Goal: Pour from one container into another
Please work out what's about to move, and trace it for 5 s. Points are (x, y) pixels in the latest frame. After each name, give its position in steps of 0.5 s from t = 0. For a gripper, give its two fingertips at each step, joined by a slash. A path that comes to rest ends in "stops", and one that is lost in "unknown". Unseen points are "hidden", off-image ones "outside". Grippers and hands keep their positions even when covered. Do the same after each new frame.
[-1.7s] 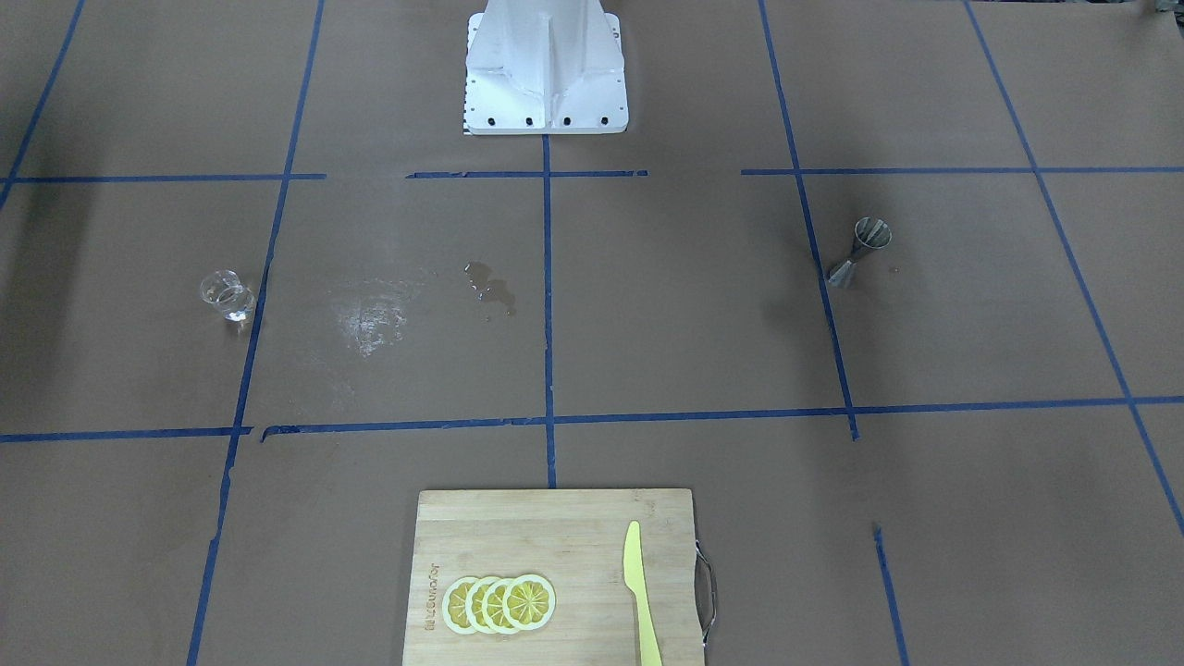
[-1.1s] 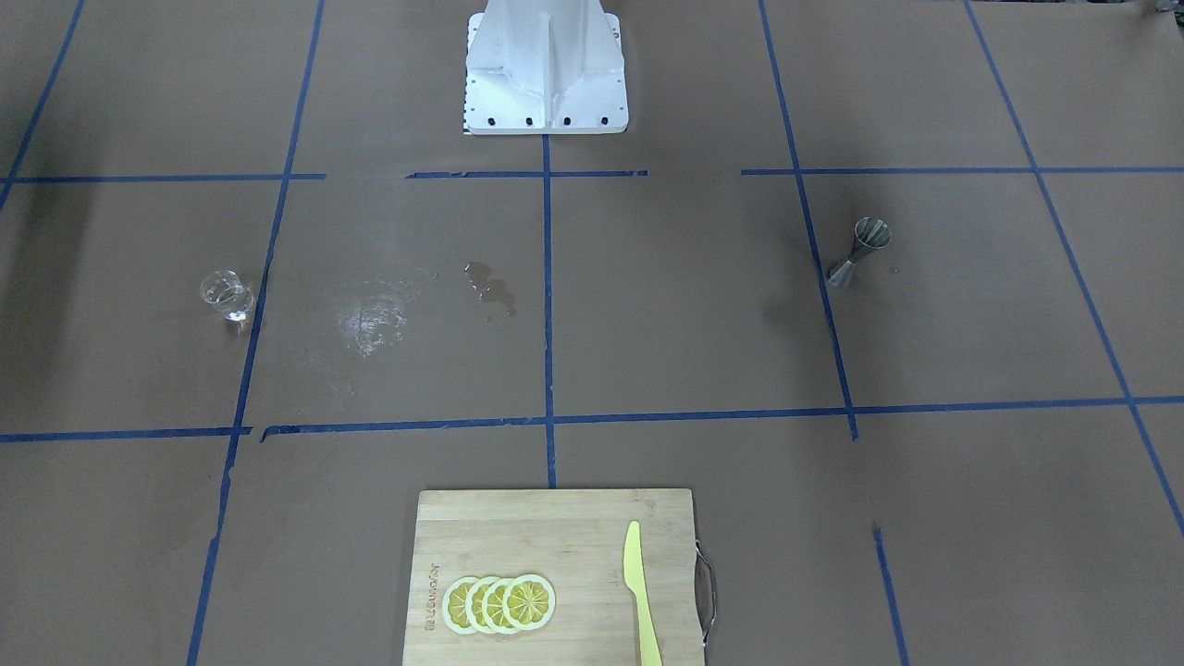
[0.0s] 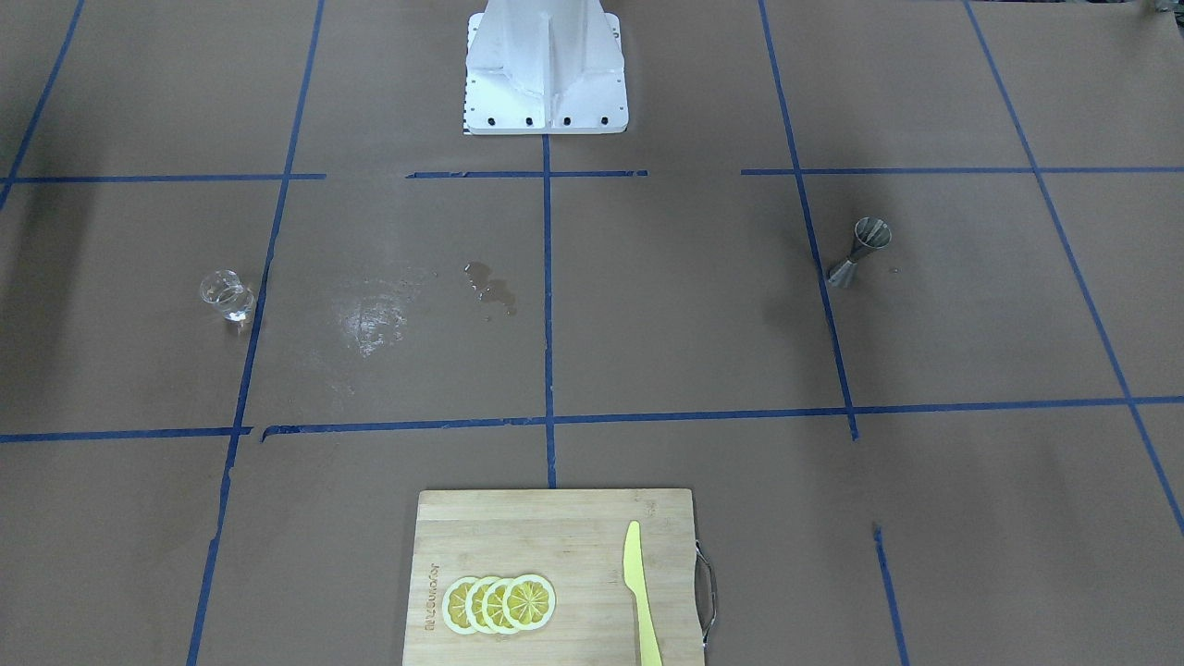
robot's left gripper: outside outside outside outside outside/(1167, 272) (1030, 316)/(959, 291) (894, 251)/(826, 234) (898, 204)/(829, 194) (884, 174)/(816, 163) (897, 174)/(829, 167) (903, 190)/(838, 184)

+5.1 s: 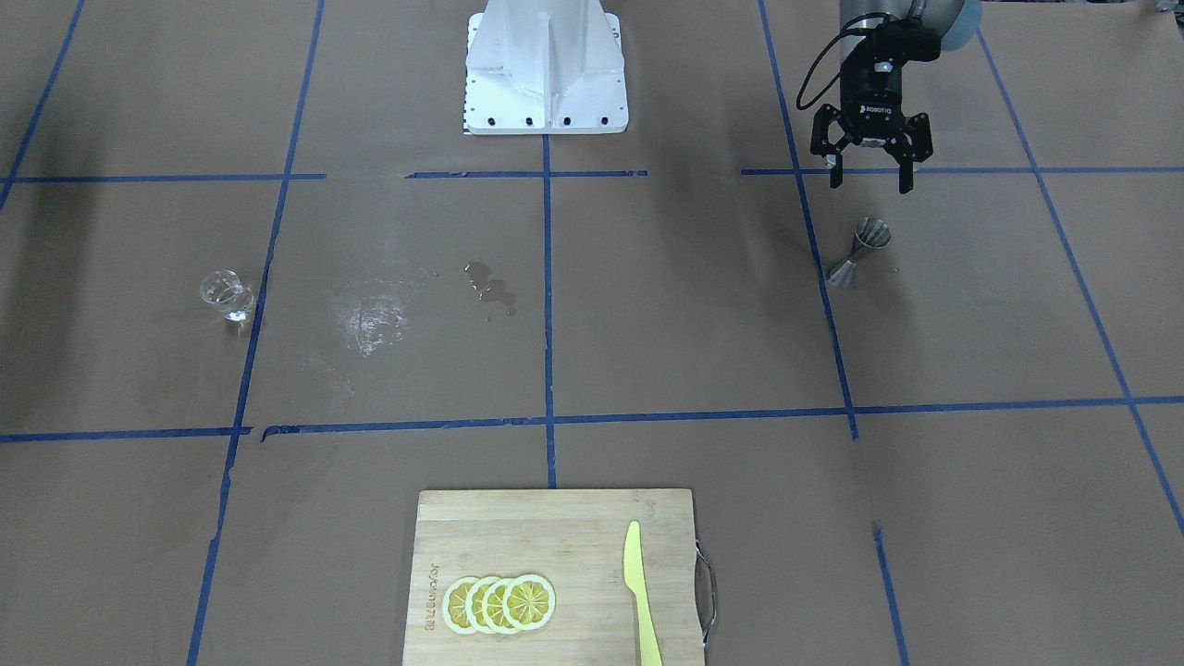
robot's left gripper: (904, 193)/(840, 188) (911, 203)/(847, 199) (901, 210)/(838, 207) (879, 218)/(819, 214) (874, 227)/(815, 223) (889, 242)/(829, 240) (889, 254)/(829, 253) (894, 261)/(834, 260) (884, 265)/(831, 265) (879, 268)/(832, 267) (865, 271)/(834, 270)

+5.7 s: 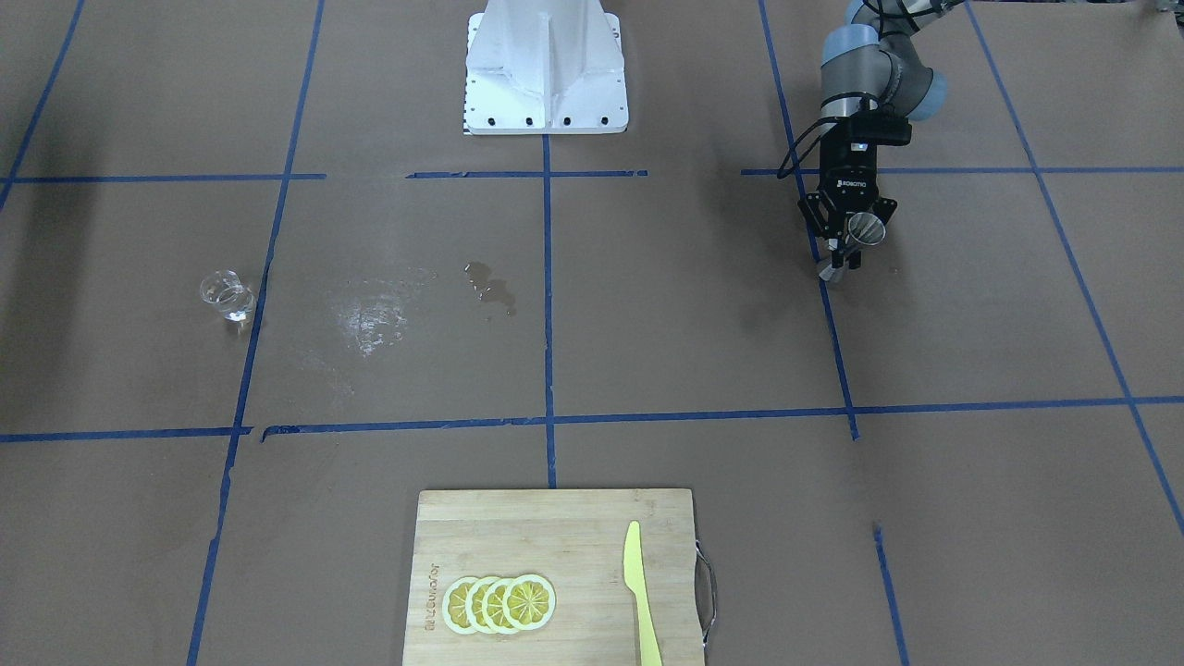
steel jigger: (853, 246) (834, 238) (815, 229) (796, 230) (785, 232) (778, 233) stops
robot's left gripper: (853, 269)/(839, 268) (851, 262)/(837, 260) (817, 255)/(802, 253) (794, 257)/(779, 254) (793, 263)/(778, 261) (786, 264)/(770, 262) (772, 262)/(756, 259) stops
robot's right gripper: outside outside outside outside (87, 239)/(13, 274) (148, 249)/(77, 276) (192, 254)/(116, 270) (237, 230)/(161, 239) (264, 238)/(193, 245) (266, 242)/(197, 251) (271, 258)/(206, 266)

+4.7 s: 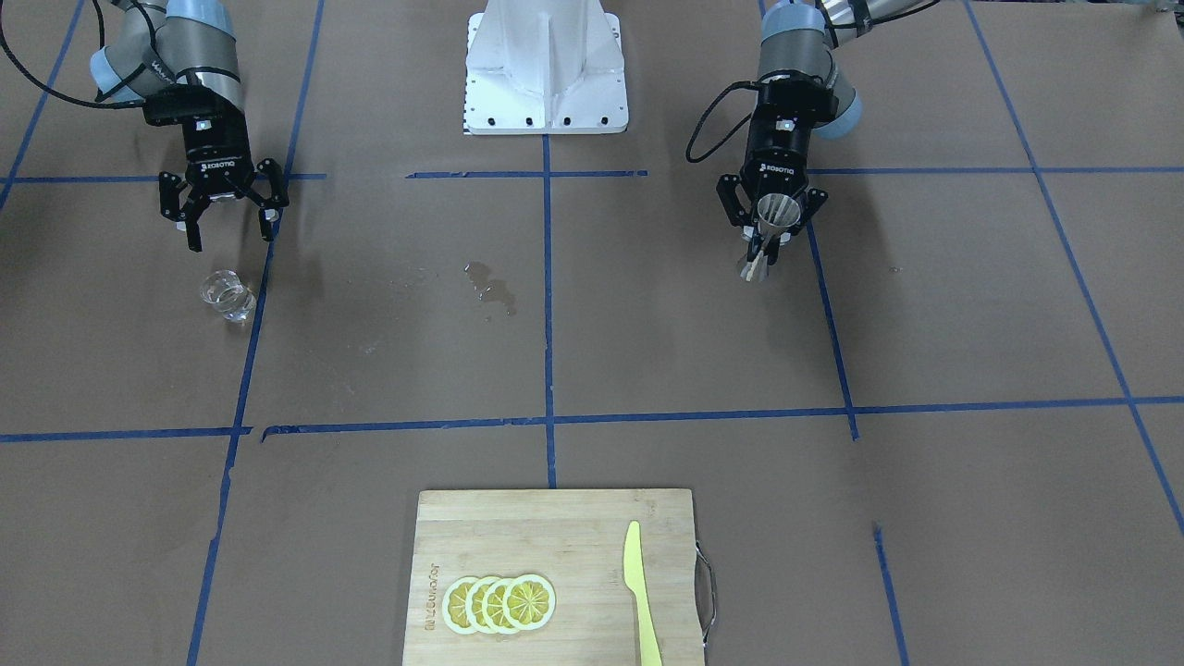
steel jigger: (770, 237) (770, 237) (770, 237) (770, 237) (770, 237) (770, 237) (770, 237) (765, 236) (759, 235) (754, 233) (708, 225)
clear glass measuring cup: (228, 296) (228, 296) (228, 296) (228, 296) (228, 296) (228, 296) (228, 296) (235, 292) (244, 287) (252, 282) (283, 262)
robot's left gripper: (770, 263)/(754, 260) (770, 263)/(754, 261) (771, 263)/(755, 261) (771, 264)/(755, 261) (772, 264)/(756, 261) (771, 264)/(755, 261) (772, 264)/(756, 262) (773, 264)/(757, 262) (772, 264)/(756, 262) (758, 262)/(742, 259) (711, 254)/(695, 250)
robot's right gripper: (265, 246)/(198, 254) (271, 267)/(205, 274) (260, 282)/(193, 288) (259, 294)/(191, 298) (264, 300)/(198, 305) (264, 303)/(197, 308) (261, 306)/(197, 311) (252, 313)/(211, 316) (254, 314)/(217, 317) (272, 306)/(234, 310) (302, 284)/(262, 290)

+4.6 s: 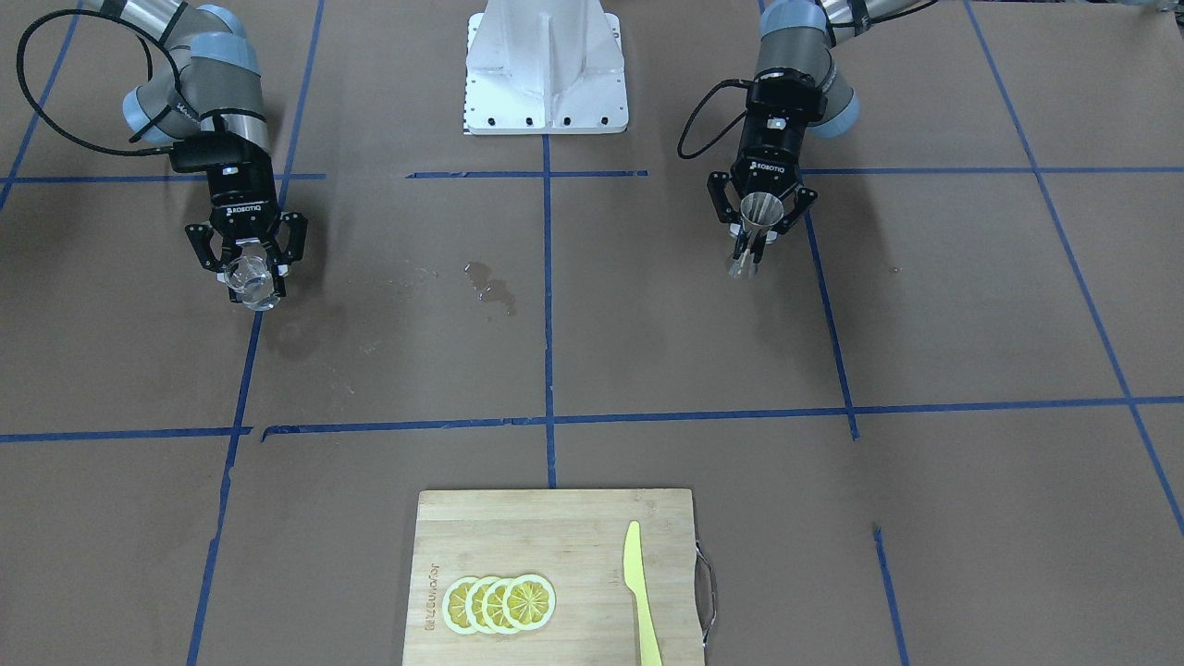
steel jigger: (753, 233) (700, 223) (642, 219) (608, 215) (580, 212) (553, 208) (543, 202) stops
clear glass measuring cup: (253, 281) (288, 258) (332, 224) (379, 193) (425, 163) (472, 132) (488, 134) (494, 140) (500, 142) stops
robot's left gripper: (754, 261)/(738, 258) (698, 253)/(683, 248) (637, 249)/(623, 242) (588, 240)/(576, 232) (556, 243)/(545, 235) (542, 237)/(532, 228) (540, 229)/(529, 220) stops
robot's right gripper: (276, 303)/(237, 308) (311, 280)/(271, 287) (361, 244)/(322, 255) (420, 202)/(381, 216) (455, 155)/(415, 170) (517, 135)/(475, 148) (515, 157)/(471, 168) (524, 162)/(480, 171) stops

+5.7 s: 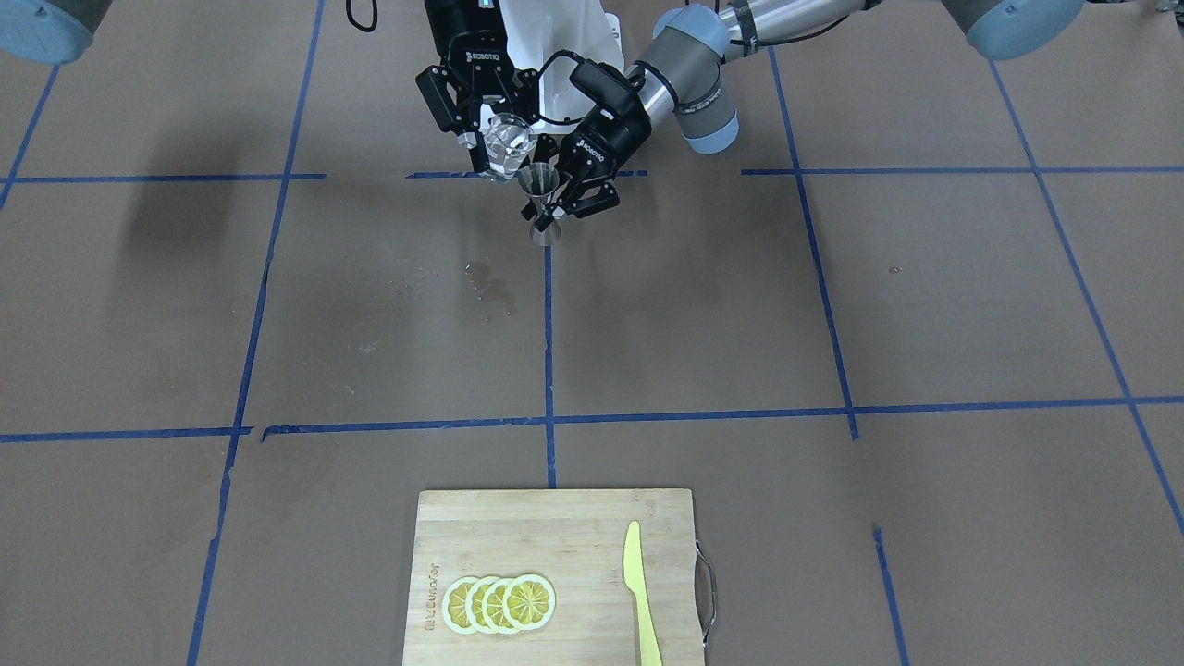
robot's right gripper: (523, 172)/(487, 176) (516, 177)/(481, 179) (509, 182)/(477, 182) (504, 186)/(473, 185) (497, 189)/(467, 187) (500, 187)/(471, 185) stops

